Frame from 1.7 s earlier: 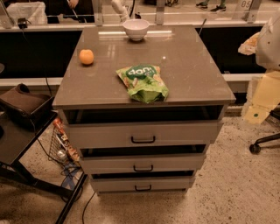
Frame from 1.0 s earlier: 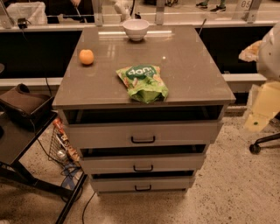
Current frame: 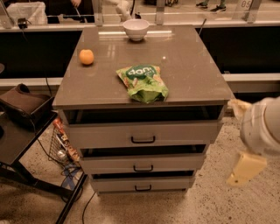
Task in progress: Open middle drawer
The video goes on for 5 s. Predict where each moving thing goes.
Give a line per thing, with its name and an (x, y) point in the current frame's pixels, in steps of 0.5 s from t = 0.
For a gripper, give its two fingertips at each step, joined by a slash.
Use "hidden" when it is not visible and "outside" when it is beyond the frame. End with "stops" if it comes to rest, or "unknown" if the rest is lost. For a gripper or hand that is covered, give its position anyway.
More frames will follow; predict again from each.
robot gripper: (230, 102)/(231, 184) (225, 111)/(224, 190) (219, 120)/(216, 196) (209, 135)/(204, 207) (184, 163)/(181, 222) (177, 162)/(176, 221) (167, 159)/(168, 215) (158, 158)/(160, 209) (154, 161)/(157, 207) (146, 165)/(153, 209) (143, 167)/(150, 203)

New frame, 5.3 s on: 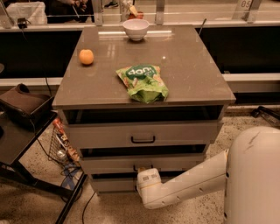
robot gripper: (141, 168)/(148, 197) (141, 168)/(146, 186) (141, 168)/(143, 176) (142, 169)/(144, 175) (143, 171)/(145, 176) (147, 181)/(149, 185) (149, 185)/(150, 189) (148, 178)/(150, 193) (144, 166)/(150, 202) (144, 160)/(151, 207) (150, 163)/(156, 212)

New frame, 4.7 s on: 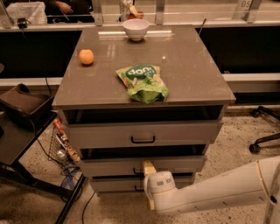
gray drawer with black handle: (143, 163) (143, 163) (143, 163) (143, 163) (143, 163) (143, 162) (143, 163) (143, 164) (143, 167) (143, 170) (143, 171)
robot gripper: (147, 162)/(153, 210) (151, 164)/(157, 213) (150, 165)/(157, 213) (145, 165)/(154, 212) (143, 166)/(152, 211) (142, 166)/(150, 206) (142, 168)/(148, 197) (142, 171)/(145, 185) (143, 177)/(145, 184) (145, 183)/(147, 189) (146, 185)/(147, 191)

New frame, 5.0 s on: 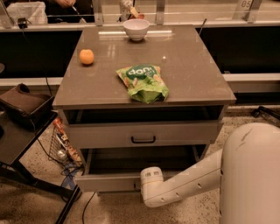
robot gripper: (146, 185)/(147, 191) (147, 189)/(149, 194) (148, 190)/(149, 195) (148, 190)/(149, 195) (148, 190)/(149, 195) (148, 190)/(149, 195) (148, 190)/(149, 195) (148, 190)/(149, 195) (148, 190)/(149, 195) (148, 187)/(151, 200) (148, 177)/(156, 216)

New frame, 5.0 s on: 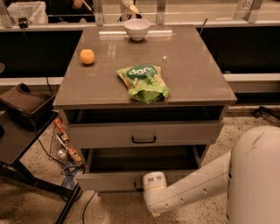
robot gripper: (148, 177)/(156, 216) (147, 180)/(153, 208) (147, 183)/(150, 201) (146, 188)/(148, 196) (145, 187)/(147, 193) (147, 179)/(149, 184) (160, 166)/(161, 171) (172, 155)/(173, 160) (172, 154)/(173, 159) (175, 156)/(176, 161) (178, 157)/(179, 163)

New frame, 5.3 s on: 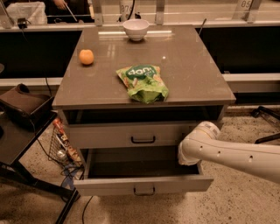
gray drawer with black handle: (143, 174) (143, 174) (143, 175) (144, 178) (144, 182) (144, 182) (144, 182) (144, 182) (144, 185) (144, 190) (145, 196)
robot gripper: (180, 158)/(182, 164) (179, 169)/(181, 174) (179, 172)/(181, 177) (181, 178)/(183, 183) (185, 186)/(186, 191) (184, 185)/(185, 189) (181, 176)/(182, 180) (179, 176)/(181, 180) (182, 186)/(184, 190) (185, 199)/(189, 202) (188, 210)/(192, 213)

